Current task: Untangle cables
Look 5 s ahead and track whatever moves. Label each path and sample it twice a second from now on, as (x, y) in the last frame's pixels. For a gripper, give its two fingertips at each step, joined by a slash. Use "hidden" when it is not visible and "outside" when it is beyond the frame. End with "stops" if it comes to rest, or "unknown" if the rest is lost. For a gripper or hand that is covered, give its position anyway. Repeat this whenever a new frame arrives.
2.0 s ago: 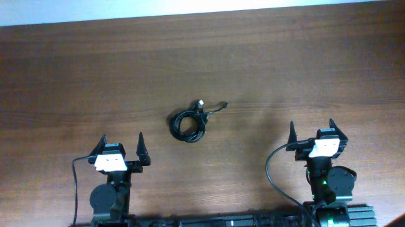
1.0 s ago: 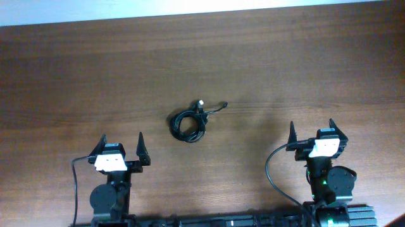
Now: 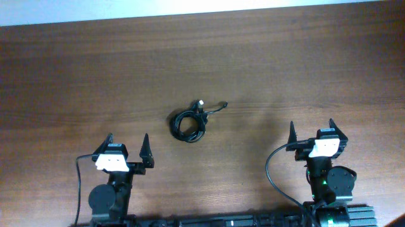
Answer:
black cable bundle: (192, 124) (192, 124) (192, 124) (192, 124) (192, 124) (191, 123) (189, 122) (187, 122) (178, 131) (196, 141) (204, 145)
robot's left gripper: (113, 133)/(146, 134) (109, 132)/(143, 131) (125, 126)/(156, 127) (141, 119)/(165, 118) (161, 131)/(183, 128) (177, 121)/(178, 121) (173, 120)/(174, 120) (170, 121)/(171, 121) (167, 142)/(167, 141) (184, 151)/(185, 148) (172, 128)/(201, 121)

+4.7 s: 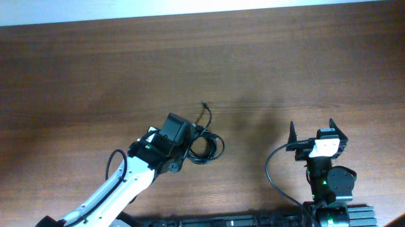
black cable bundle: (204, 145) (204, 145) (204, 145) (204, 145) (204, 145) (206, 146) (202, 136) (193, 128) (187, 122) (183, 119) (180, 116)
robot's left gripper: (180, 158)/(189, 139) (162, 111)/(192, 109) (156, 110)/(186, 106) (159, 112)/(189, 108) (163, 141)/(188, 125) (188, 160)/(204, 145) (182, 139)/(183, 139) (177, 120)/(178, 120) (170, 117)/(171, 117) (158, 114)/(159, 114) (158, 114)/(159, 113)
robot's right gripper: (293, 123)/(328, 120) (293, 123)/(328, 120) (255, 150)/(277, 126) (270, 128)/(296, 119) (254, 103)/(270, 100) (250, 107)/(264, 111) (251, 107)/(266, 111) (215, 122)/(233, 113) (198, 129)/(204, 127) (189, 133)/(194, 133) (187, 129)/(192, 130)

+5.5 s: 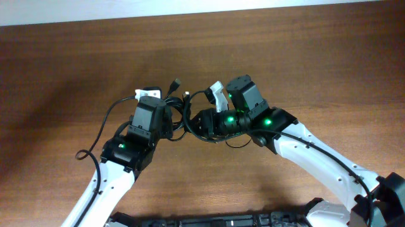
black cable bundle: (177, 114) (183, 115) (194, 113) (195, 117) (194, 122) (193, 119) (192, 116) (190, 114) (189, 113) (188, 113) (192, 114)
robot's left gripper: (158, 113)/(159, 113) (168, 116)/(169, 116) (187, 115)/(188, 115) (190, 122)/(191, 122) (179, 124)/(180, 124) (173, 119)/(173, 119) (180, 121)/(181, 120) (184, 116)/(185, 116) (178, 113)/(178, 113) (176, 113)/(177, 113) (179, 114)/(180, 114)
robot's right gripper: (185, 129)/(193, 130) (192, 124)/(192, 124) (199, 106)/(199, 106) (206, 110)/(206, 110) (208, 101)/(219, 105) (197, 128)/(206, 132) (200, 116)/(200, 116) (209, 102)/(223, 106) (214, 130)/(218, 127) (207, 135)/(215, 125) (219, 132)/(225, 125)

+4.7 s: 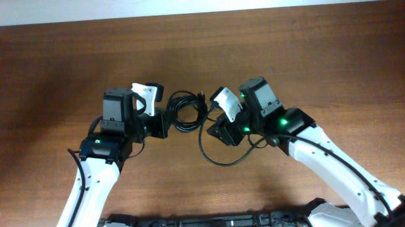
black cable bundle: (188, 113) (194, 114) (187, 111) (199, 114) (199, 119) (195, 117) (199, 120) (196, 119) (192, 118) stops
robot's left gripper: (175, 113)/(176, 113) (181, 115)/(181, 115) (178, 113)/(179, 113) (191, 116)/(191, 117) (188, 115)/(189, 115) (180, 111)/(180, 111) (191, 116)/(191, 116) (187, 113)/(187, 113) (186, 113)/(187, 113) (164, 107)/(165, 107) (156, 104)/(157, 104)
robot's right gripper: (209, 132)/(218, 121) (222, 130)/(223, 130) (197, 126)/(197, 126) (199, 118)/(207, 114) (218, 135)/(233, 121) (215, 141)/(233, 127) (209, 127)/(231, 125) (205, 113)/(221, 119) (186, 109)/(198, 120) (195, 110)/(195, 110) (232, 117)/(244, 119)

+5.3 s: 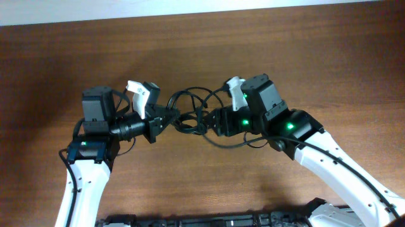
black cable bundle: (192, 116) (192, 122) (192, 125) (196, 126) (192, 127) (186, 128) (186, 132) (186, 134) (184, 133) (186, 131) (187, 132)
robot's left gripper: (178, 111)/(178, 111) (185, 115)/(185, 115) (159, 111)/(159, 111) (181, 112)/(181, 112) (188, 119)/(188, 119) (169, 119)/(169, 119) (177, 125)/(177, 125) (174, 127)/(174, 127) (168, 127)/(168, 127) (161, 132)/(172, 124) (163, 142)/(175, 137)
robot's right gripper: (207, 119)/(223, 115) (197, 133)/(203, 122) (208, 135)/(208, 134) (198, 122)/(198, 122) (202, 119)/(218, 120) (207, 130)/(220, 128) (196, 133)/(209, 132) (192, 143)/(211, 138) (191, 137)/(206, 134) (199, 134)/(206, 131) (198, 134)/(206, 131)

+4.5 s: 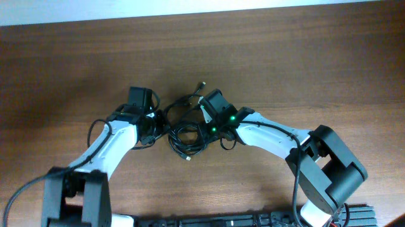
black cable bundle: (186, 131) (187, 132) (189, 132) (187, 132) (187, 122) (187, 115) (187, 115) (187, 117) (185, 122) (182, 126) (207, 114)
robot's left gripper: (161, 132)/(171, 126) (163, 143)/(174, 138) (172, 145)/(177, 143) (172, 149)/(172, 149) (141, 117)/(141, 117) (146, 106)/(176, 109) (157, 121)/(168, 115) (170, 111)/(170, 111) (162, 97)/(162, 97) (171, 106)/(171, 106) (164, 88)/(164, 88)
robot's right gripper: (199, 134)/(206, 132) (198, 134)/(206, 131) (198, 135)/(205, 132) (203, 136)/(203, 136) (251, 126)/(251, 126) (238, 123)/(254, 126) (236, 122)/(256, 126) (236, 122)/(256, 126) (236, 122)/(256, 126) (228, 107)/(245, 111) (210, 136)/(210, 136)

